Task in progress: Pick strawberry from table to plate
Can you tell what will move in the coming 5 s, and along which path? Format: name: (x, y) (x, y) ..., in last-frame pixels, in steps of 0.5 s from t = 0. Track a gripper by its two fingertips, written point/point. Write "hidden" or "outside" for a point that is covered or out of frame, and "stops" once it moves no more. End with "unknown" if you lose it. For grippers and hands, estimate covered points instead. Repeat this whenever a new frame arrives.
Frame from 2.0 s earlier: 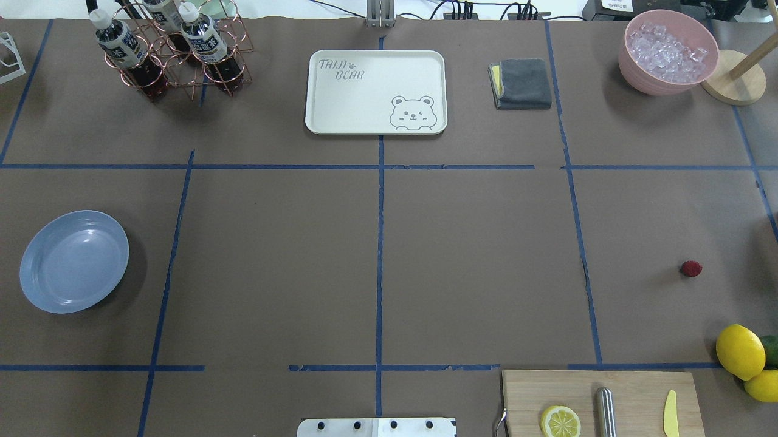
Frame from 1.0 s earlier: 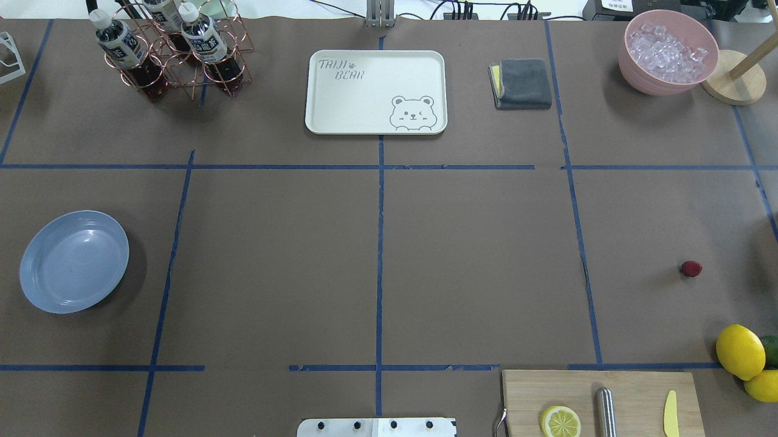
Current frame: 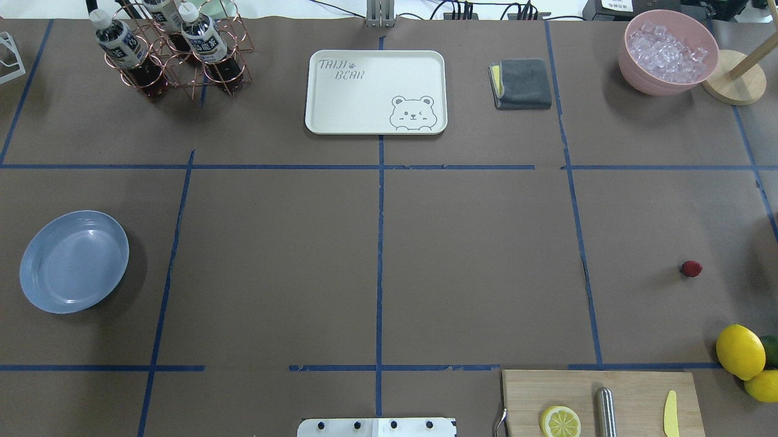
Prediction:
blue plate: (74, 261) (74, 261) (74, 261) (74, 261) (74, 261) (74, 261) (108, 246) (156, 229) (275, 226) (363, 235) (380, 252)
robot's left gripper: outside outside outside/(2, 208) outside/(20, 223) (23, 236)/(45, 243) (34, 241)/(49, 247) (55, 237)/(56, 238) (113, 207)/(114, 208) (235, 187)/(236, 187) (319, 224)/(321, 224) (336, 240)/(338, 240)

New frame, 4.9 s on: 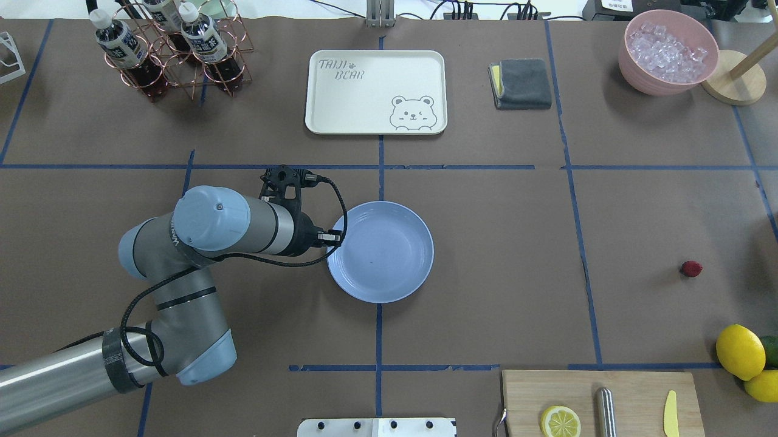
robot's left gripper: (335, 239)/(337, 239) (335, 241)/(338, 242) (300, 219)/(333, 224) (159, 120)/(202, 139) outside outside outside stops
robot's right gripper: outside outside outside outside outside (771, 148)/outside (704, 179)/(747, 167) (678, 236)/(719, 226) (673, 268)/(712, 256) (675, 271)/(713, 260) (675, 270)/(706, 261)

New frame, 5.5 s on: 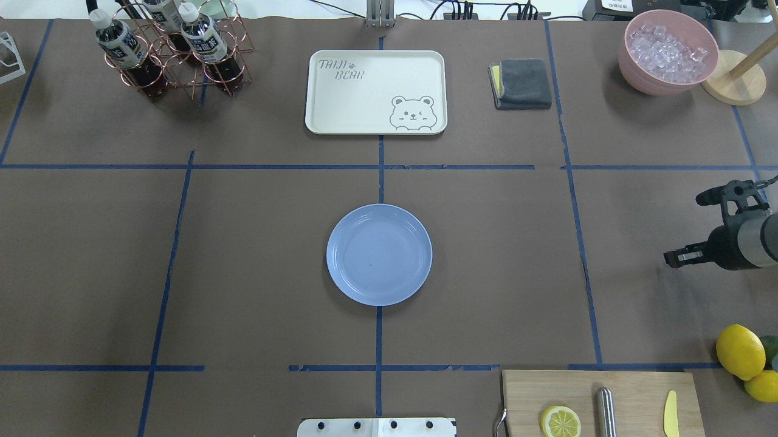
robot's right gripper: (663, 257)/(677, 254) (552, 213)/(567, 213) (436, 218)/(453, 219) (380, 245)/(396, 246) (374, 255)/(390, 257) (373, 255)/(389, 256) (361, 241)/(401, 243) (374, 200)/(422, 198) (399, 168)/(451, 163) (419, 145)/(472, 139) (461, 113)/(515, 102)

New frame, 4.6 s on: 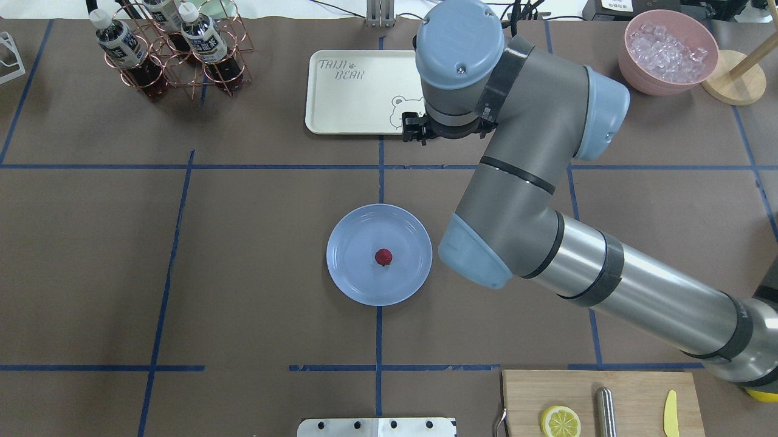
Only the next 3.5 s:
robot's right gripper: (426, 140)/(478, 133) (474, 106)/(527, 94) (592, 76)/(645, 58) (773, 104)/outside outside outside stops

